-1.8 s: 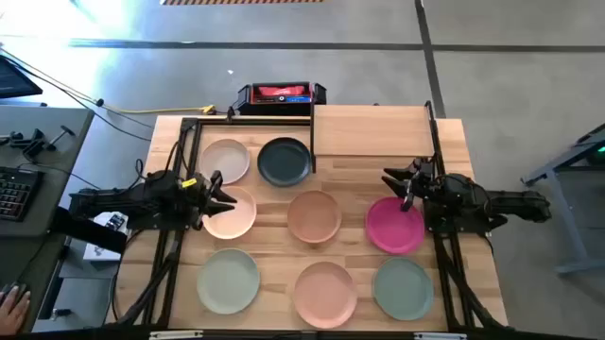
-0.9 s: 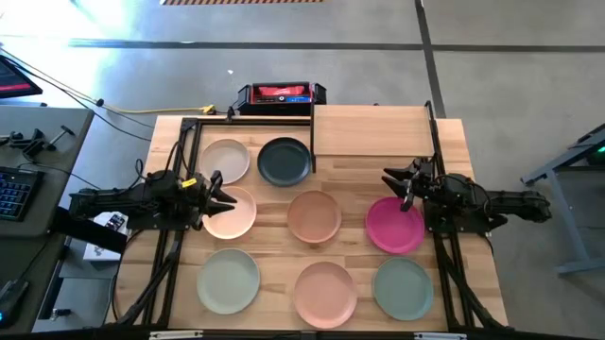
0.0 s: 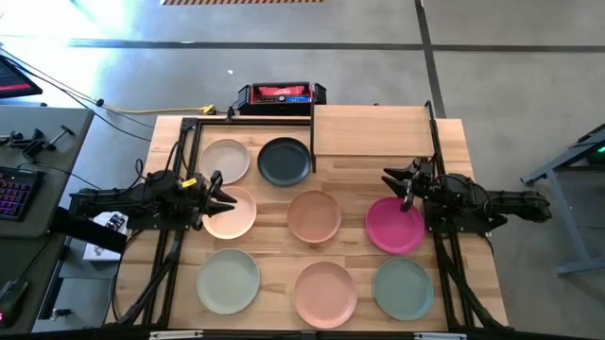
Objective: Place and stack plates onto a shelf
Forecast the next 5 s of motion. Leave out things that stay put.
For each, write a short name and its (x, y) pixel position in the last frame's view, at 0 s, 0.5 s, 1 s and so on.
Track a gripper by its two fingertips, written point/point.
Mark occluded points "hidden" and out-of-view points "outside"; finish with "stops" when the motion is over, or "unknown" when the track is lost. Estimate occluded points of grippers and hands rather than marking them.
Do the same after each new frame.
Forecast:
robot's left gripper: (237, 203)/(235, 208) (237, 203)/(235, 208) (237, 203)/(235, 206) (238, 193)/(236, 195) (236, 174)/(236, 176) (229, 162)/(228, 163) (216, 148)/(215, 150) (225, 146)/(225, 149) (235, 159)/(236, 163) (243, 169)/(244, 172) (243, 169)/(244, 173)
robot's right gripper: (382, 177)/(384, 171) (382, 177)/(384, 171) (382, 177)/(384, 171) (382, 176)/(384, 170) (382, 176)/(384, 170) (389, 170)/(390, 164) (414, 157)/(415, 149) (397, 164)/(399, 157) (374, 194)/(378, 189) (367, 211)/(373, 208) (368, 228)/(375, 226)

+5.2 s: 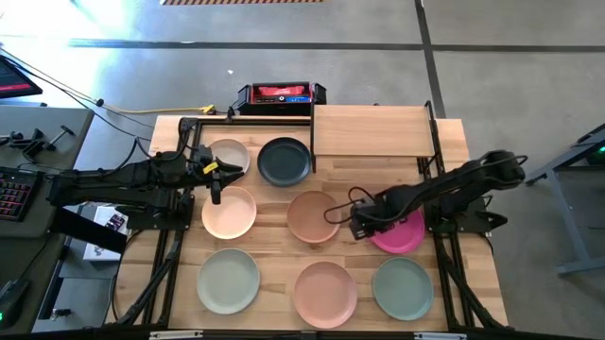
magenta plate: (395, 225) (395, 225) (395, 225) (396, 225) (396, 225) (388, 225) (377, 219) (373, 187) (371, 148) (381, 127) (399, 129)
robot's right gripper: (367, 233)/(375, 230) (365, 236)/(372, 233) (365, 235)/(372, 232) (366, 235)/(372, 233) (369, 235)/(369, 235) (362, 236)/(362, 236) (357, 231)/(357, 231) (352, 215)/(352, 215) (364, 170)/(364, 170) (375, 147)/(375, 147) (386, 148)/(386, 148)

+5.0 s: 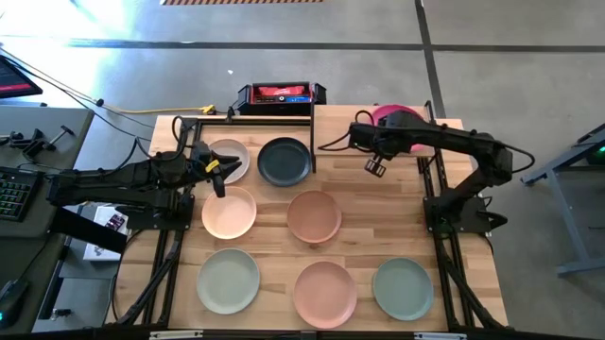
robot's left gripper: (240, 158)/(242, 162) (240, 158)/(242, 161) (239, 158)/(242, 161) (239, 158)/(242, 161) (240, 157)/(242, 161) (242, 163)/(243, 166) (249, 178)/(250, 182) (253, 210)/(253, 213) (247, 245)/(245, 249) (248, 252)/(246, 256) (249, 250)/(247, 254)
robot's right gripper: (386, 148)/(386, 148) (385, 147)/(385, 147) (387, 145)/(387, 145) (386, 148)/(388, 145) (382, 149)/(385, 145) (368, 182)/(372, 178) (353, 206)/(357, 202) stops

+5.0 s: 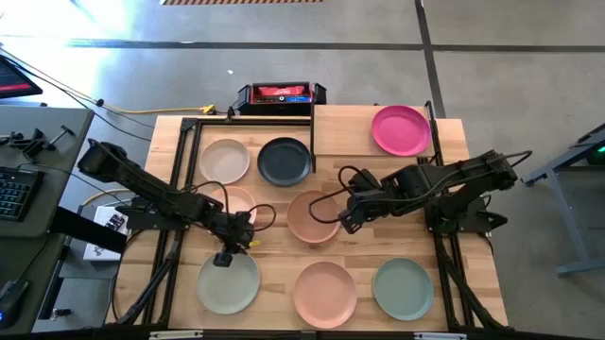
pale green plate: (228, 280) (228, 280) (229, 280) (231, 282) (242, 274) (259, 255) (278, 232) (297, 209) (306, 200) (308, 199) (311, 201)
robot's left gripper: (249, 250)/(247, 254) (246, 251)/(244, 255) (245, 251)/(243, 256) (243, 255)/(243, 255) (251, 245)/(251, 245) (271, 221)/(271, 221) (285, 182)/(285, 182) (284, 180)/(284, 180) (289, 174)/(289, 174) (288, 174)/(288, 175) (290, 177)/(291, 179)
robot's right gripper: (352, 209)/(357, 205) (352, 209)/(357, 205) (352, 209)/(357, 205) (352, 209)/(357, 205) (351, 209)/(356, 205) (349, 204)/(355, 197) (344, 192)/(351, 185) (340, 190)/(347, 183) (333, 190)/(339, 184) (337, 186)/(337, 186) (336, 185)/(336, 185)

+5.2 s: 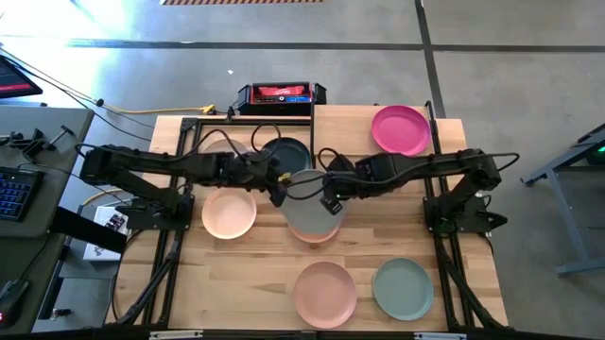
pale green plate: (313, 202) (330, 204) (352, 169) (373, 140) (386, 132) (399, 125) stops
robot's left gripper: (290, 179)/(292, 182) (296, 172)/(299, 176) (298, 170)/(301, 175) (295, 153)/(298, 158) (282, 125)/(286, 131) (275, 114)/(279, 120) (275, 114)/(279, 120) (275, 114)/(279, 120) (275, 114)/(279, 120) (275, 114)/(279, 120) (269, 127)/(272, 132)
robot's right gripper: (338, 185)/(338, 185) (350, 183)/(350, 183) (372, 155)/(373, 155) (401, 128)/(401, 128) (423, 127)/(423, 127) (424, 137)/(424, 137) (426, 137)/(426, 137) (424, 133)/(427, 137) (422, 136)/(426, 140) (413, 138)/(417, 141) (390, 152)/(393, 153)

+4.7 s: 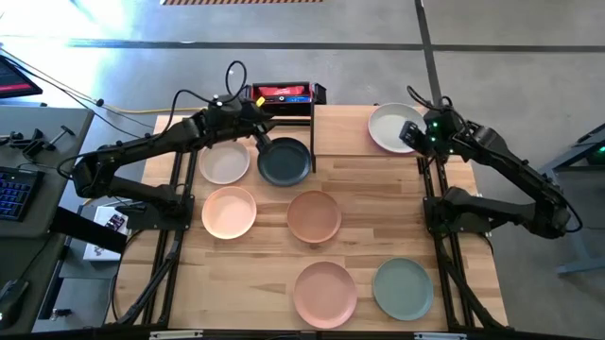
large light pink plate: (325, 295) (325, 295) (325, 295) (325, 295) (325, 295) (325, 295) (326, 294) (327, 290) (330, 274) (341, 220) (358, 160)
robot's left gripper: (274, 116)/(278, 122) (270, 136)/(273, 142) (275, 155)/(278, 160) (277, 165)/(280, 169) (273, 169)/(277, 173) (271, 167)/(275, 171) (271, 167)/(275, 172) (271, 167)/(275, 172) (271, 167)/(275, 171) (270, 165)/(274, 169) (268, 153)/(271, 159)
robot's right gripper: (403, 141)/(407, 144) (384, 160)/(388, 161) (368, 199)/(372, 198) (355, 234)/(359, 231) (338, 256)/(340, 252) (341, 271)/(344, 266) (345, 278)/(348, 273) (347, 276)/(347, 275) (346, 251)/(346, 251) (365, 203)/(365, 203) (384, 154)/(384, 154)

